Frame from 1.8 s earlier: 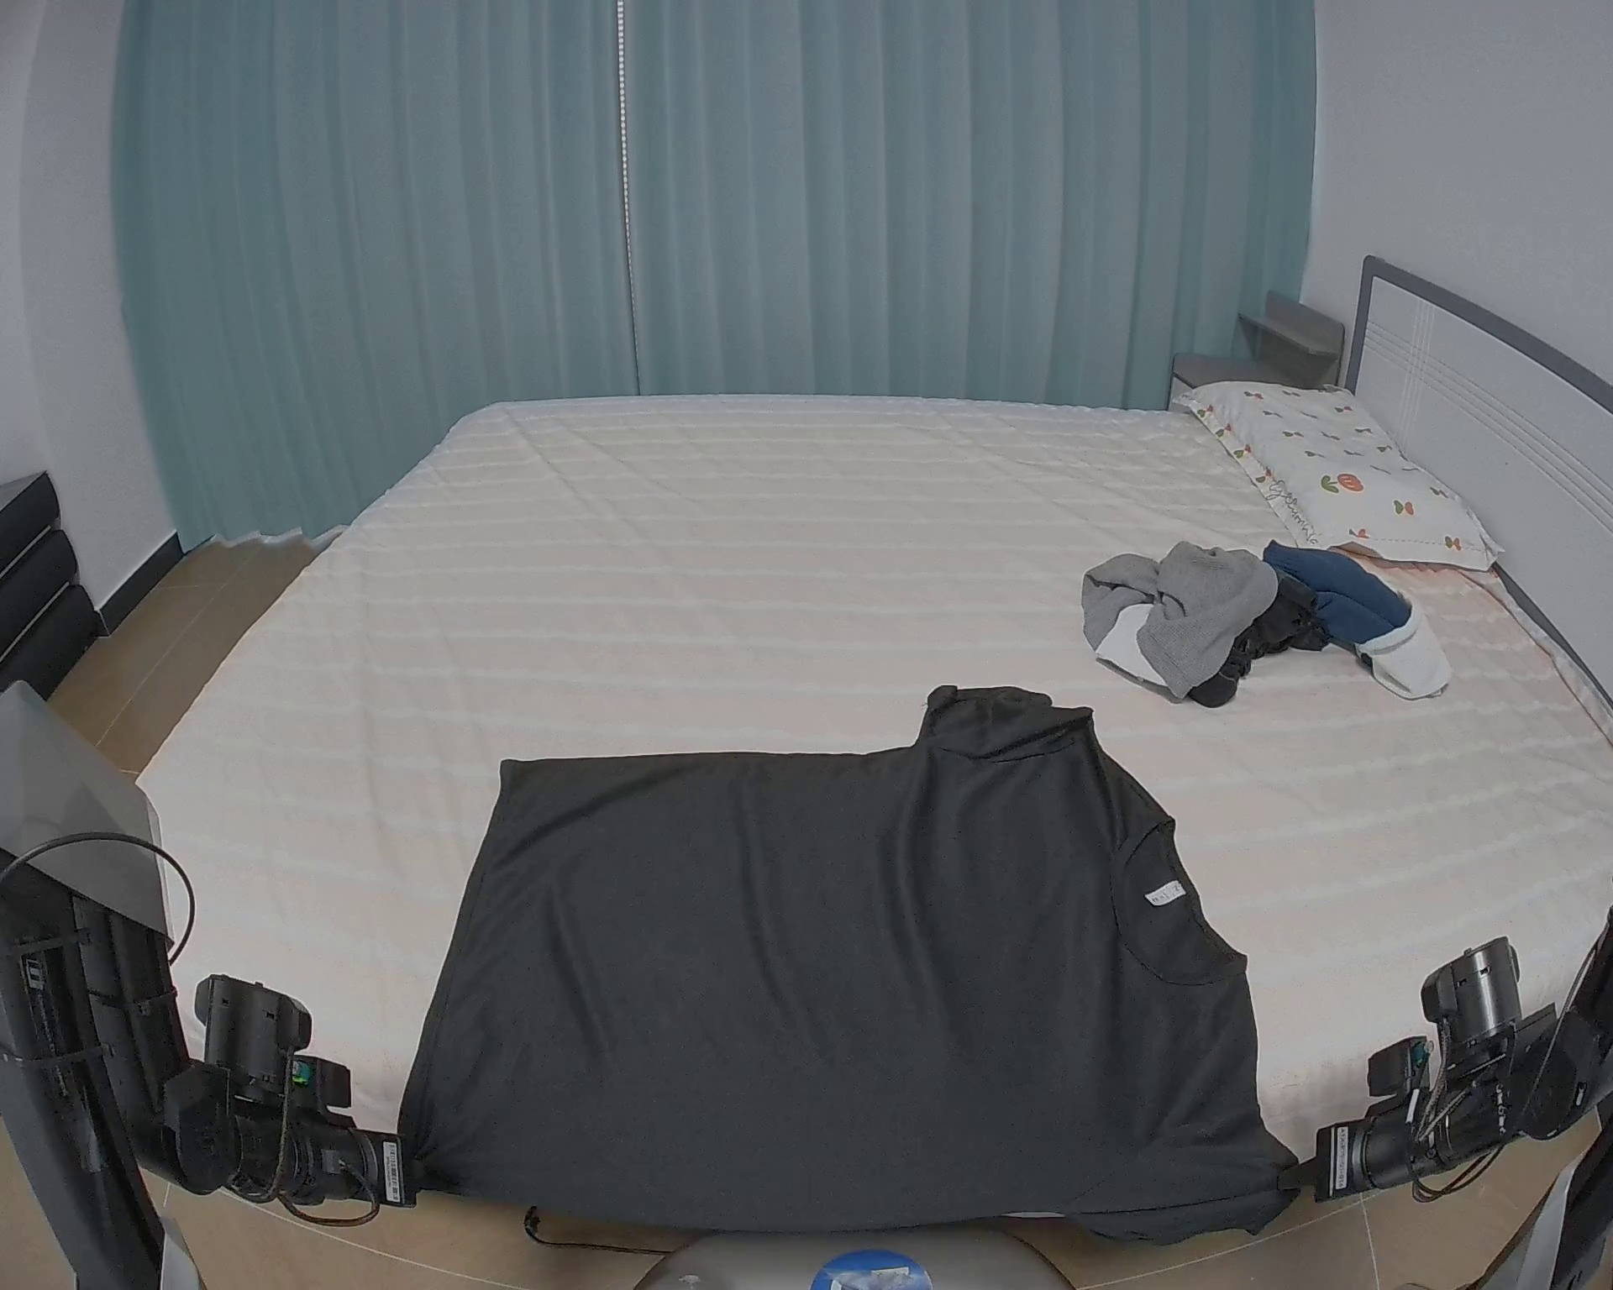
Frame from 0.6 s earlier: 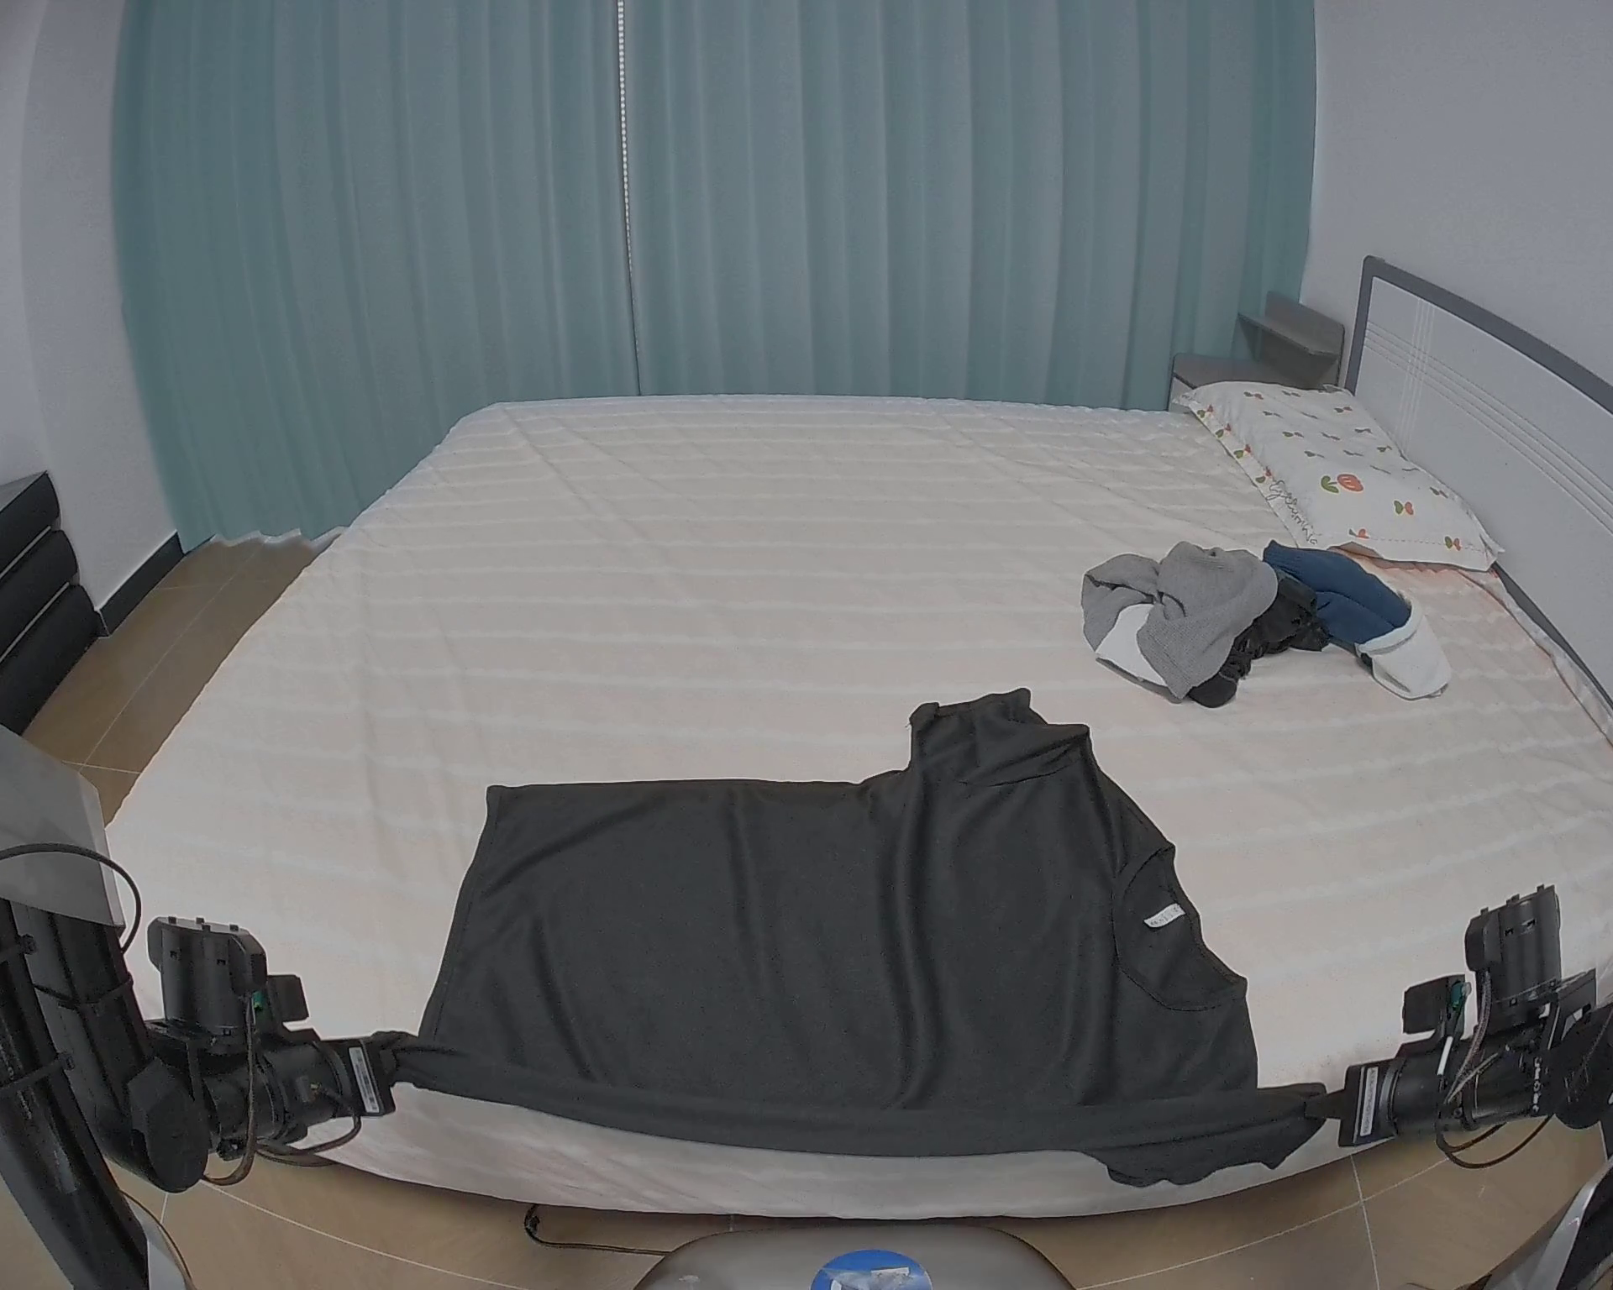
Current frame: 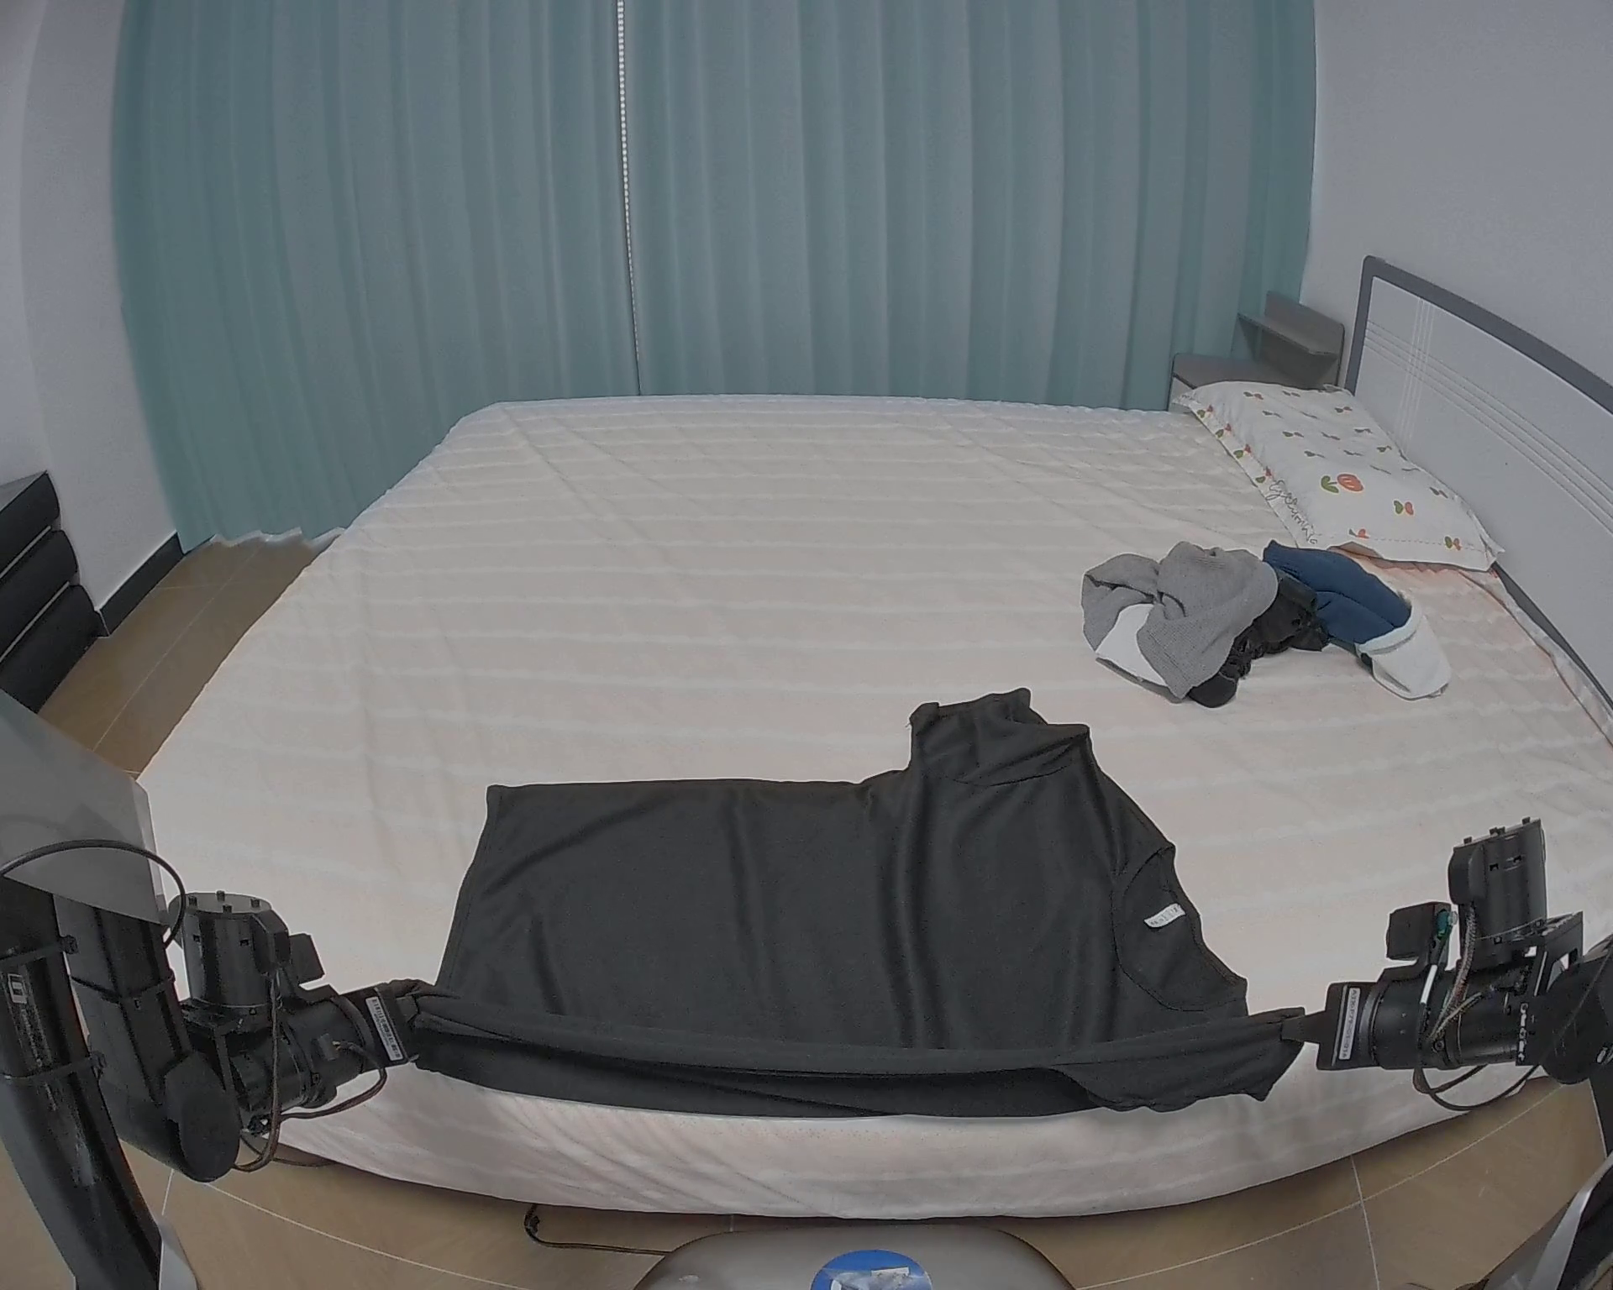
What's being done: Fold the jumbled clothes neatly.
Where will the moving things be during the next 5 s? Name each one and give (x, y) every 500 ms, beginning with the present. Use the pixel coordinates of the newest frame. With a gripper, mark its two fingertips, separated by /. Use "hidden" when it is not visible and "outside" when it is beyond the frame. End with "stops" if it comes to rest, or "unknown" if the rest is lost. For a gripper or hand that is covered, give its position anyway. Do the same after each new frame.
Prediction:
robot's left gripper: (403, 1004)/(408, 1002) (420, 981)/(425, 979) (403, 1003)/(408, 1002) (393, 1007)/(399, 1006) (389, 1011)/(395, 1011) (399, 1001)/(404, 1001) (418, 975)/(423, 974) (424, 978)/(429, 977) (417, 975)/(422, 973) (429, 954)/(434, 952) (439, 943)/(460, 934)
robot's right gripper: (1291, 1012)/(1296, 1012) (1268, 962)/(1273, 963) (1293, 991)/(1298, 991) (1304, 1010)/(1308, 1010) (1296, 1038)/(1301, 1038) (1291, 1029)/(1296, 1029) (1256, 983)/(1261, 983) (1248, 935)/(1253, 935) (1248, 910)/(1252, 910) (1225, 905)/(1229, 905) (1194, 912)/(1205, 914)

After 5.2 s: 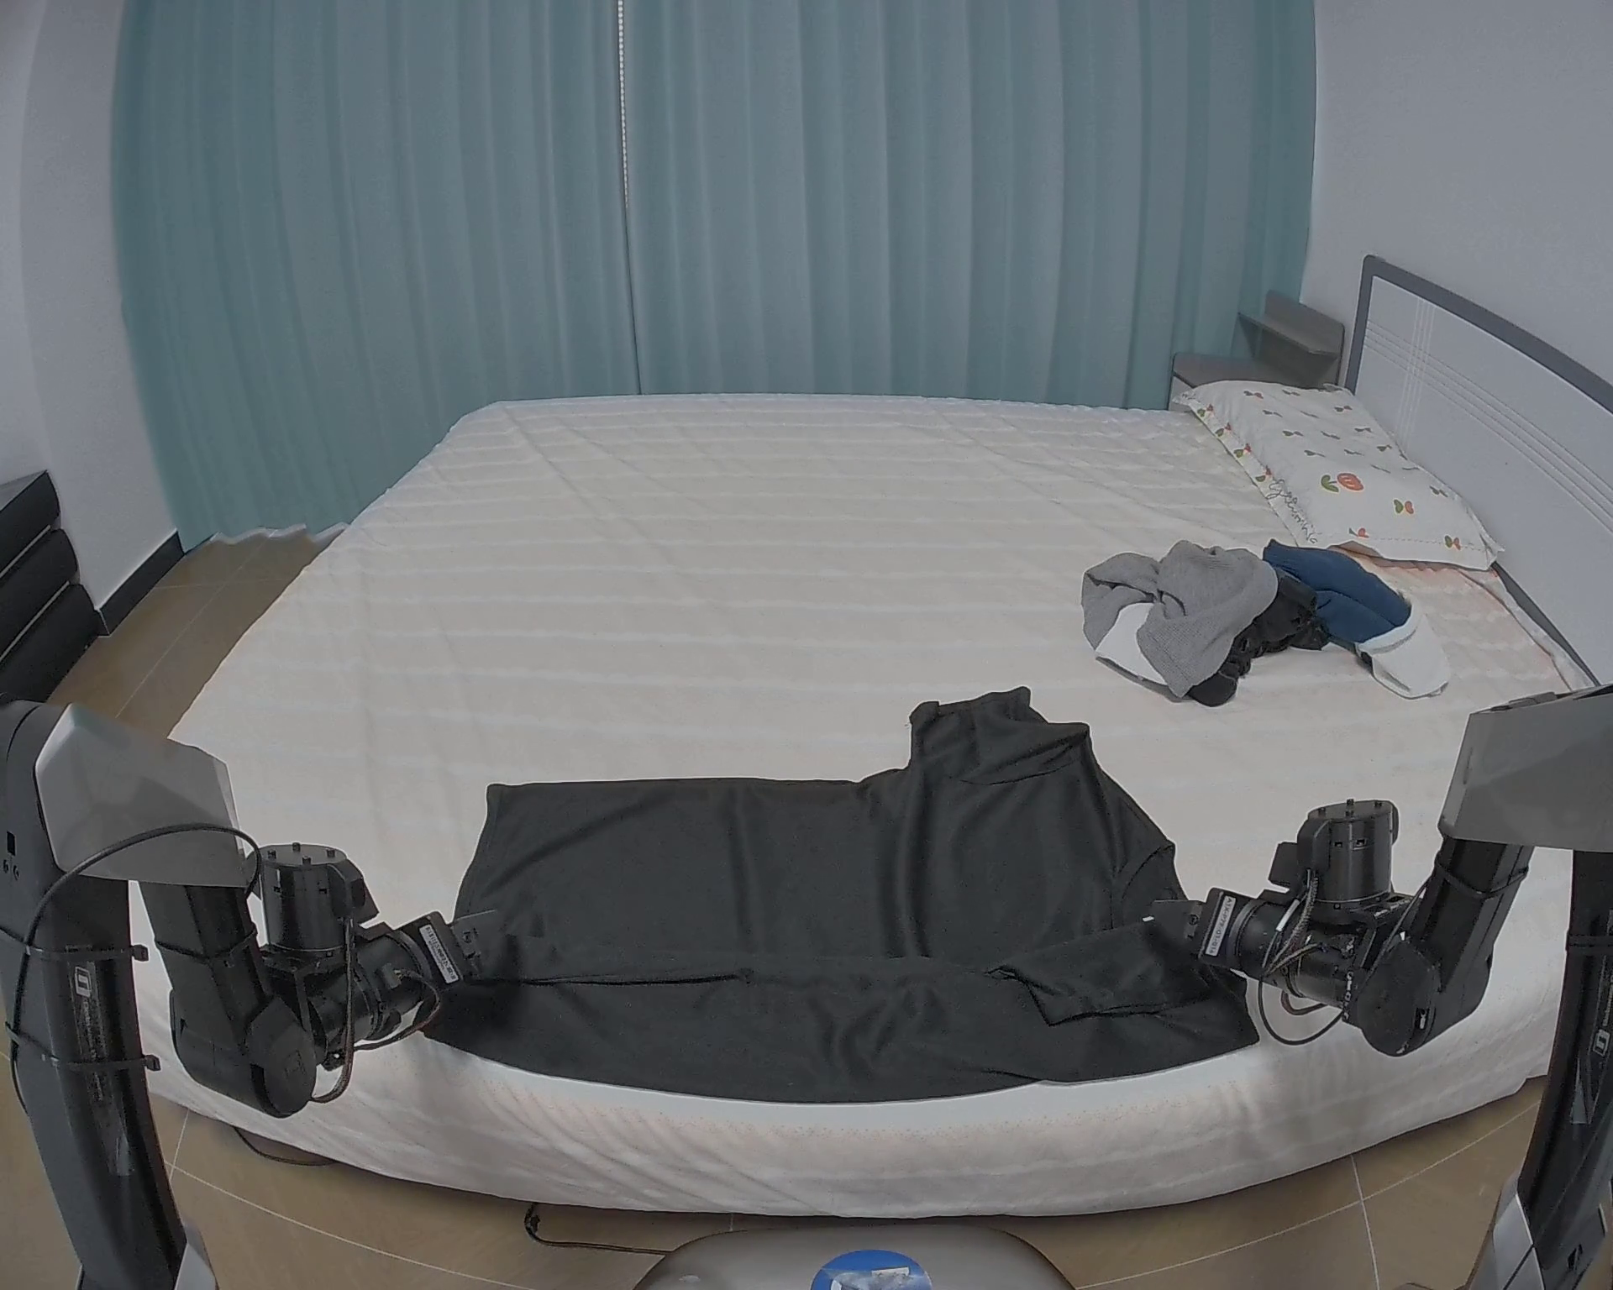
black T-shirt: (852, 925) (852, 925) (852, 951) stops
robot's left gripper: (416, 955)/(493, 920) (390, 950)/(461, 892) (389, 977)/(454, 913) (474, 1028)/(548, 971) (507, 1040)/(586, 988) (504, 1007)/(582, 947) (469, 922)/(521, 838) (418, 933)/(478, 862) (444, 945)/(520, 903) (453, 947)/(535, 908) (480, 943)/(491, 938)
robot's right gripper: (1161, 897)/(1227, 916) (1188, 893)/(1257, 949) (1201, 912)/(1245, 990) (1185, 954)/(1231, 1029) (1154, 986)/(1204, 1055) (1148, 1009)/(1200, 1076) (1147, 1012)/(1200, 1079) (1144, 1016)/(1197, 1082) (1144, 1017)/(1197, 1083) (1144, 1020)/(1198, 1086) (1156, 1003)/(1213, 1066)

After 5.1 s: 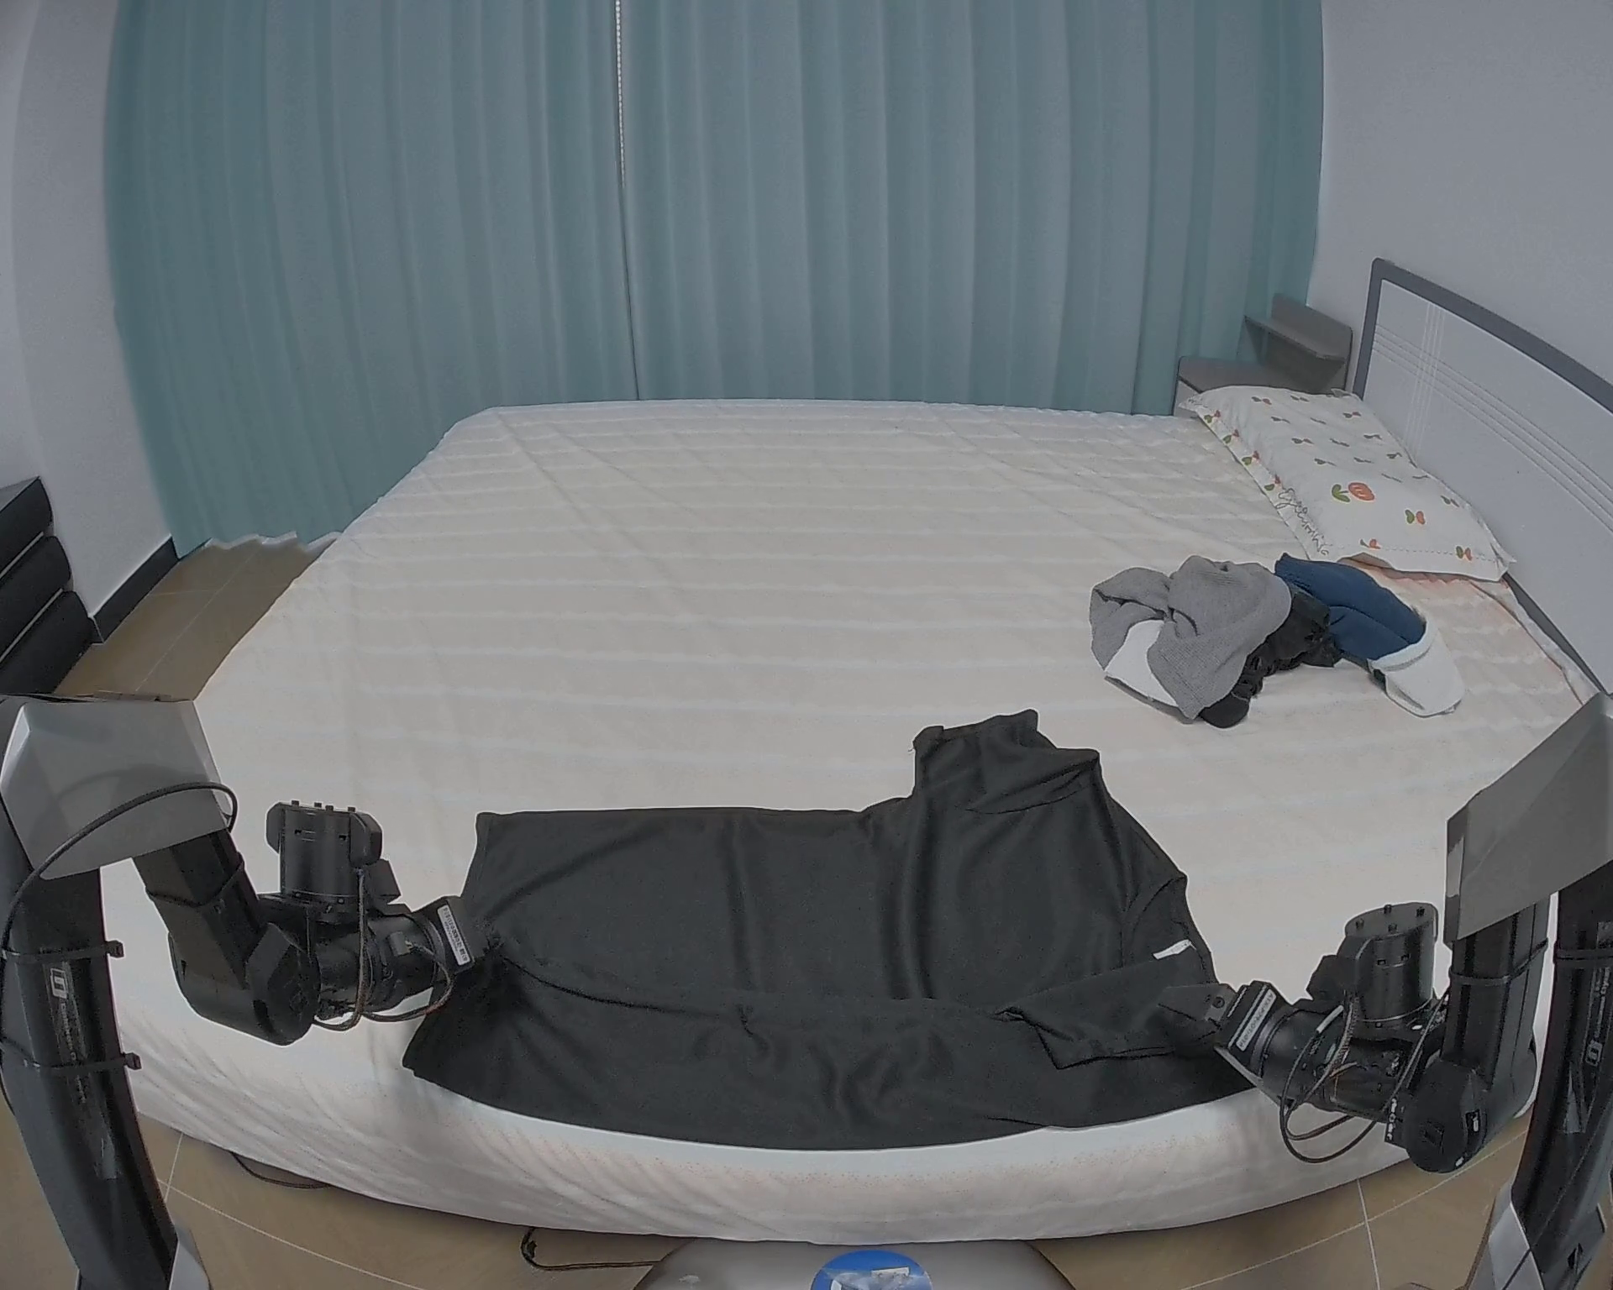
black T-shirt: (852, 960) (851, 960) (849, 960) (849, 960) (849, 959) (847, 957) (847, 957) (847, 955) (847, 951) (847, 914) (847, 905)
robot's left gripper: (477, 944)/(481, 941) (448, 938)/(452, 936) (436, 939)/(441, 937) (432, 949)/(436, 946) (431, 956)/(436, 954) (423, 966)/(428, 963) (427, 973)/(432, 971) (396, 1001)/(479, 959) (377, 974)/(456, 923) (410, 1045)/(473, 976) (414, 1053)/(476, 988)
robot's right gripper: (1168, 988)/(1229, 1046) (1171, 931)/(1244, 971) (1144, 926)/(1217, 963) (1117, 923)/(1192, 955) (1157, 938)/(1161, 940) (1188, 903)/(1192, 906) (1178, 899)/(1182, 902) (1150, 905)/(1187, 929) (1161, 901)/(1215, 971) (1110, 933)/(1165, 1006) (1072, 894)/(1127, 966)

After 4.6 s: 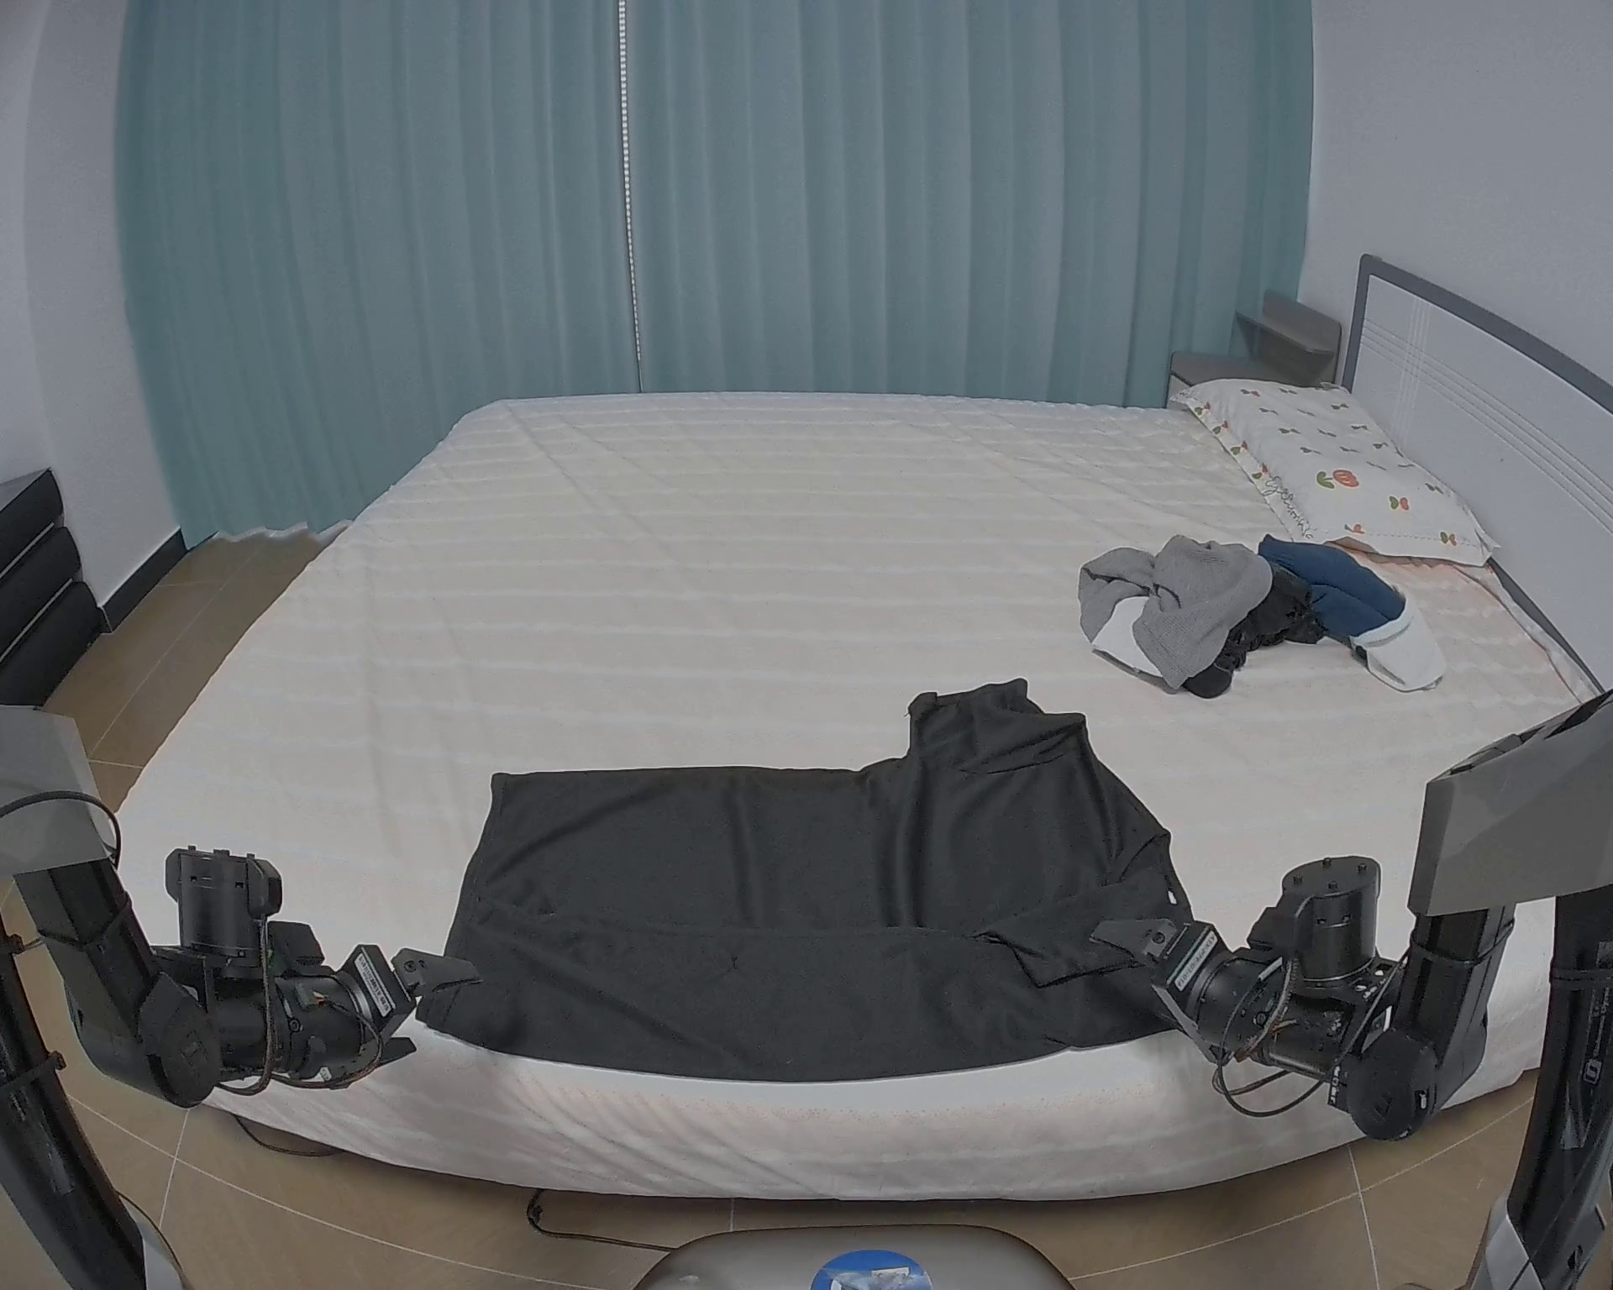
black T-shirt: (847, 905) (847, 905) (847, 905) (847, 905) (847, 905) (847, 905) (847, 905) (847, 905) (849, 917) (849, 948) (849, 980)
robot's right gripper: (1104, 921)/(1159, 994) (1071, 890)/(1127, 962) (1077, 893)/(1122, 954) (1107, 926)/(1110, 930) (1133, 954)/(1136, 958) (1107, 967)/(1159, 1021) (1150, 935)/(1210, 1004) (1162, 917)/(1217, 988) (1176, 891)/(1219, 971) stops

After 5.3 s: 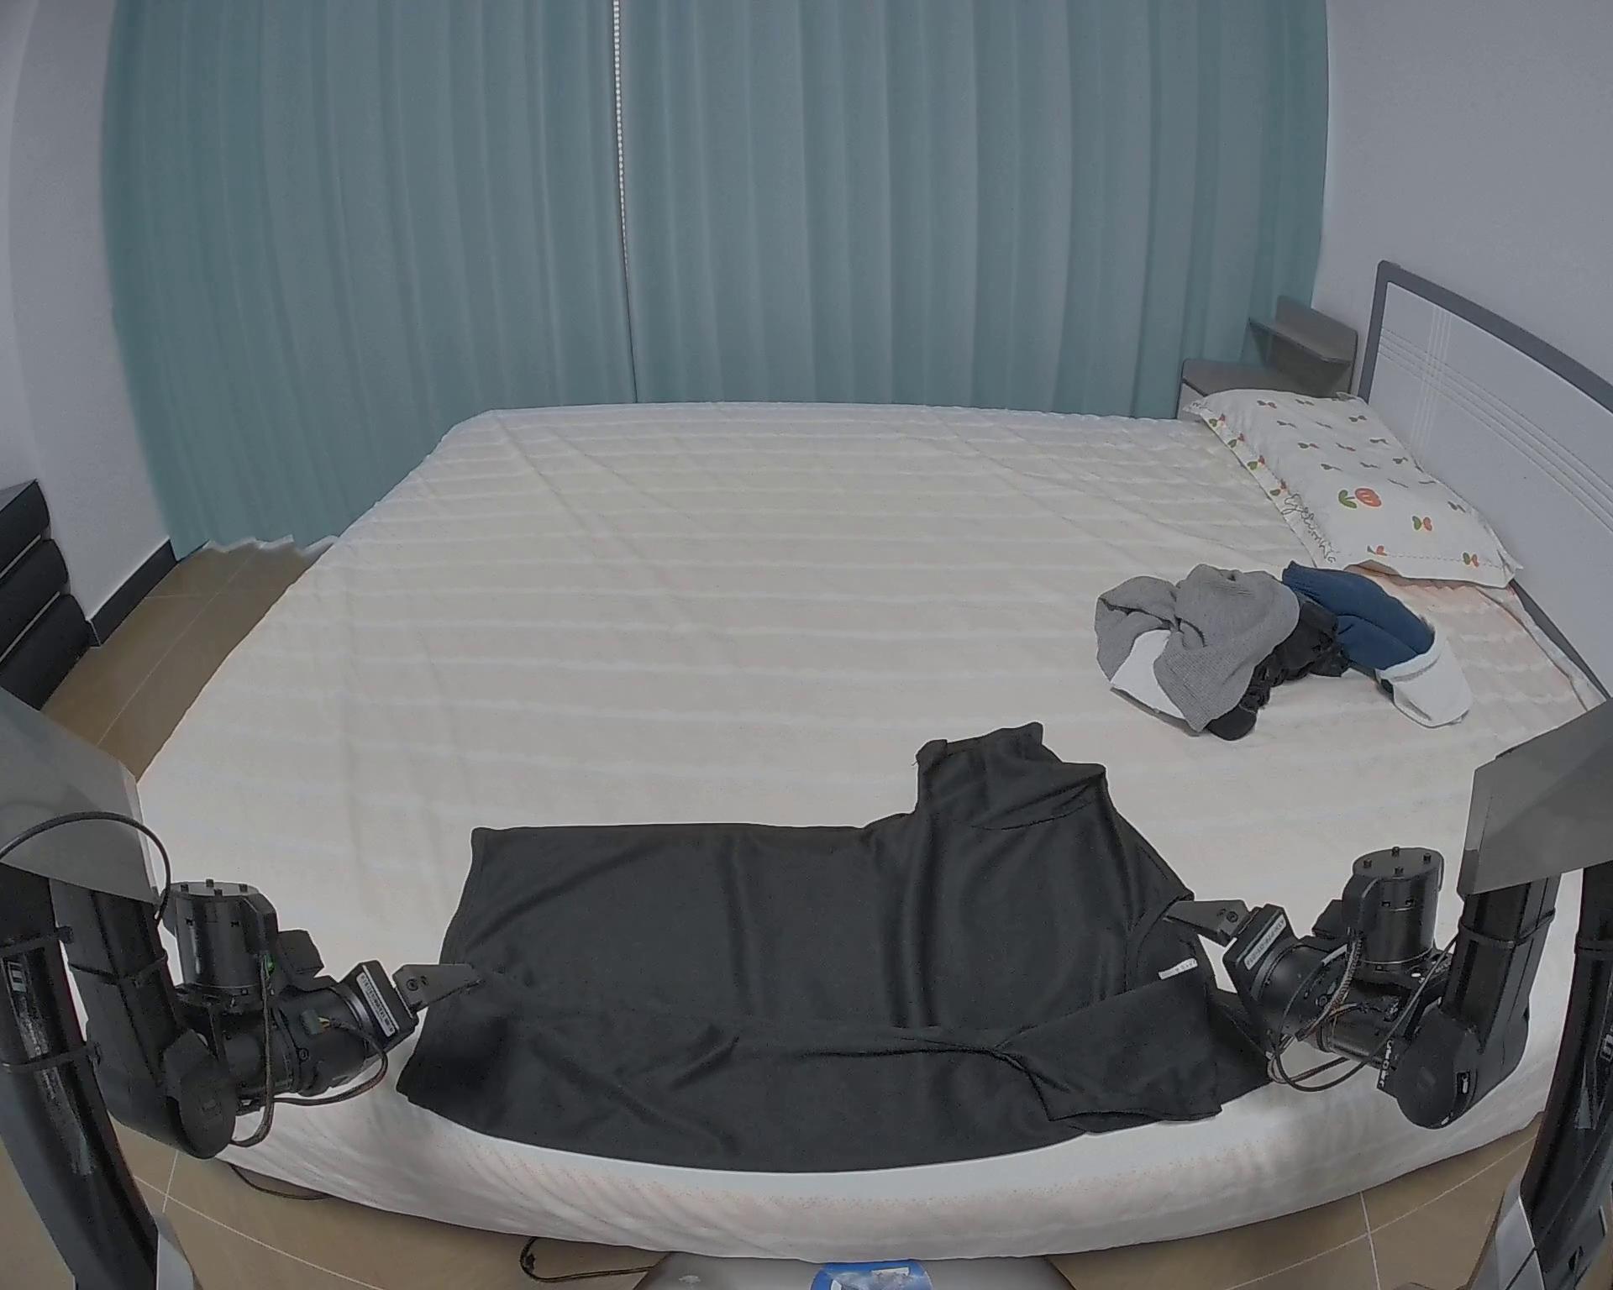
robot's left gripper: (404, 1027)/(470, 976) (411, 1069)/(485, 1030) (433, 1069)/(437, 1067) (411, 1092)/(415, 1090) (398, 1095)/(405, 1093) (351, 1069)/(432, 1038) (347, 1058)/(425, 1024) (348, 1061)/(425, 1026) (381, 969)/(450, 919) (431, 829)/(500, 773) (483, 848)/(550, 798)

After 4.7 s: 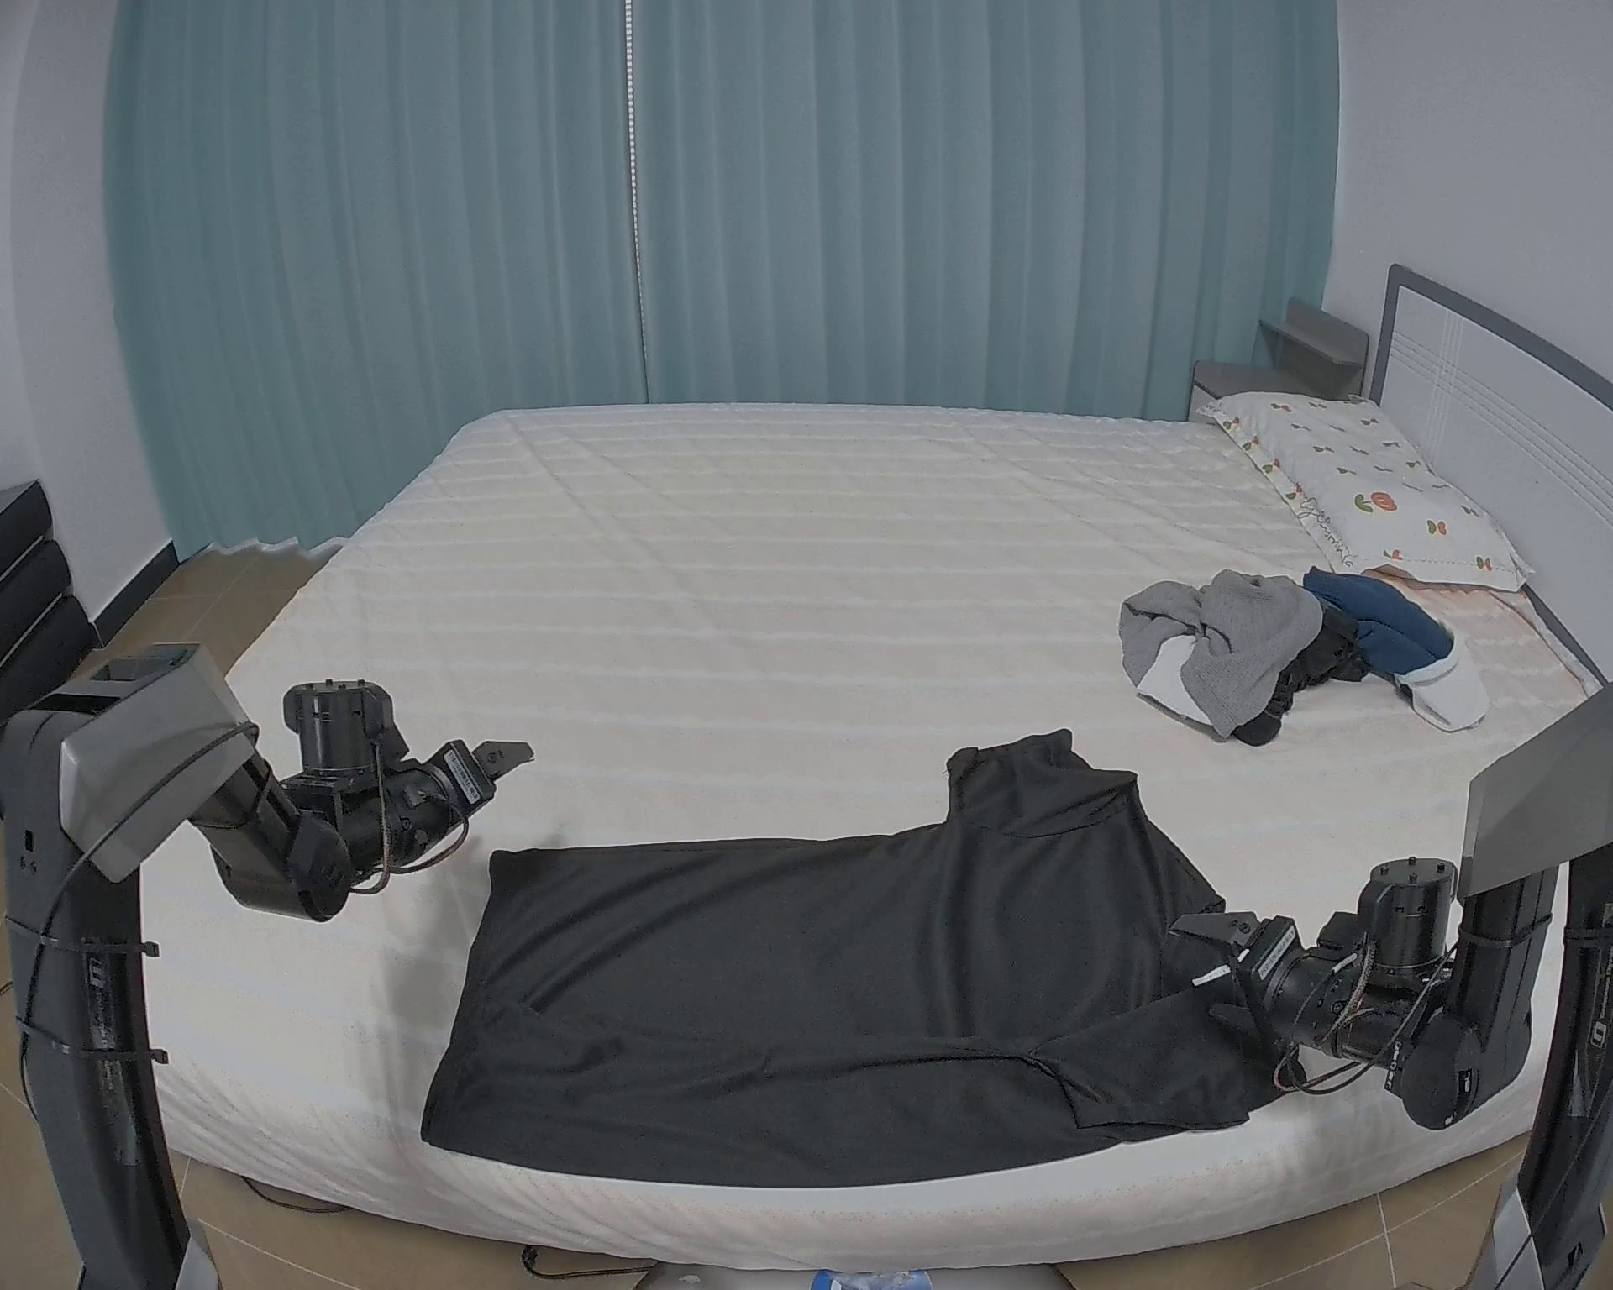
robot's left gripper: (463, 811)/(531, 758) (487, 859)/(554, 809) (515, 848)/(520, 843) (483, 815)/(487, 811) (475, 811)/(479, 808) (476, 817)/(480, 813) (476, 818)/(480, 814) (476, 815)/(479, 812) (463, 800)/(467, 797) (459, 812)/(463, 809) (455, 856)/(459, 855)
robot's right gripper: (1181, 918)/(1216, 998) (1173, 935)/(1210, 1014) (1173, 936)/(1209, 1015) (1186, 883)/(1224, 961) (1150, 790)/(1215, 846) (1088, 746)/(1166, 785) (1104, 760)/(1152, 784) (1146, 755)/(1150, 758) (1160, 722)/(1164, 725) (1171, 737)/(1175, 740) (1191, 808)/(1195, 811)

